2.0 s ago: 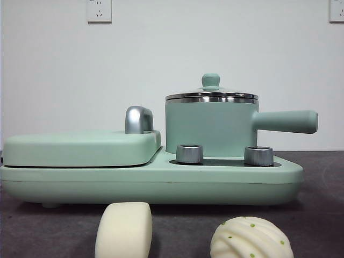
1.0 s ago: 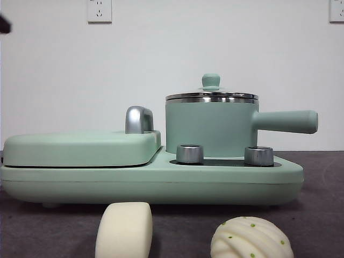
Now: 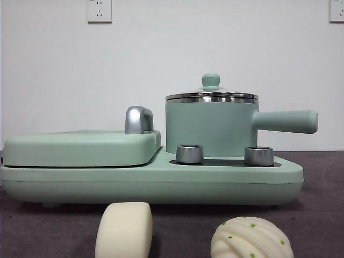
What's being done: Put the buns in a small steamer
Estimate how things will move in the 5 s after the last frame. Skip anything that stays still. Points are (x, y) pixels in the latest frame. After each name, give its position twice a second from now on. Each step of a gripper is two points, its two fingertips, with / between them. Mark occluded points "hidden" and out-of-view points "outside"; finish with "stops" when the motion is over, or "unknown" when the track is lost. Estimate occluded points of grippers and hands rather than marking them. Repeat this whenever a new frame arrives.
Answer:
glass lid with green knob: (212, 90) (212, 90) (212, 90) (212, 90) (212, 90) (212, 90) (212, 90) (207, 72) (188, 45) (143, 50) (115, 54)
left gripper: outside (71, 2)/(95, 0) (111, 20)/(139, 1) (157, 48)/(187, 26) (190, 73)/(222, 57) (198, 85)/(227, 76) (201, 88)/(221, 84) (199, 66)/(216, 64) (179, 33)/(197, 32) (136, 38)/(153, 39) (109, 44)/(126, 44)
right gripper: outside outside outside outside outside outside outside outside outside (222, 27)/(292, 54) (104, 139)/(191, 156)

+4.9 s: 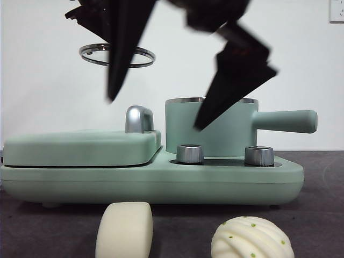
glass lid with green knob: (117, 54) (111, 54) (110, 54) (110, 54) (108, 54) (107, 54) (107, 54) (104, 55) stops
plain white bun: (124, 233) (124, 233) (127, 227) (151, 112) (185, 61) (197, 83) hidden hidden hidden hidden hidden
left gripper: (111, 44)/(128, 45) (105, 44)/(121, 44) (104, 44)/(121, 44) (104, 44)/(121, 44) (102, 44)/(118, 44) (101, 44)/(117, 45) (100, 44)/(116, 45) (98, 44)/(114, 45) stops
right gripper: (111, 101)/(197, 129) (88, 231)/(174, 221) (115, 227)/(150, 215) (141, 109)/(169, 103) (179, 56)/(199, 53) (192, 80)/(208, 79) (193, 107)/(208, 106) (187, 112)/(214, 116) (180, 108)/(216, 115) (179, 91)/(217, 98) (195, 53)/(233, 61)

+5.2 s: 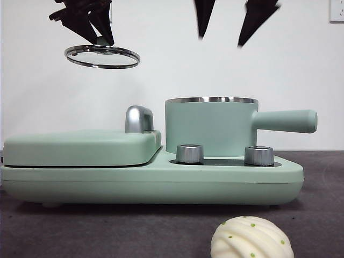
swirled bun with green specks: (252, 244) (252, 244) (252, 244) (252, 244) (251, 244) (245, 226) (229, 124) (227, 76) (227, 102) hidden hidden
right gripper: (201, 38)/(240, 46) (248, 2)/(295, 8) (244, 103)/(305, 123) (210, 209)/(282, 198) (207, 257)/(276, 234) (228, 234)/(266, 214) (214, 122)/(247, 112) (217, 75)/(240, 70) (219, 105)/(234, 101) (217, 112)/(237, 110) (212, 103)/(240, 102)

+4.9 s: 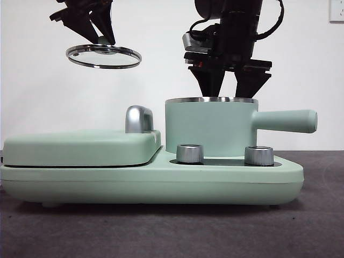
glass lid with green knob: (104, 54) (105, 55) (122, 53) (152, 48) (190, 40) (211, 54) (207, 80) (211, 87) (214, 90) stops
left gripper: (97, 44)/(114, 45) (99, 44)/(115, 45) (115, 42)/(132, 42) (143, 35)/(161, 35) (180, 26)/(199, 24) (201, 40)/(221, 39) (198, 70)/(217, 69) (202, 80)/(220, 79) (205, 85)/(222, 83) (205, 87)/(221, 84) outside
right gripper: (212, 112)/(240, 110) (213, 66)/(241, 68) outside outside outside outside outside outside outside outside outside

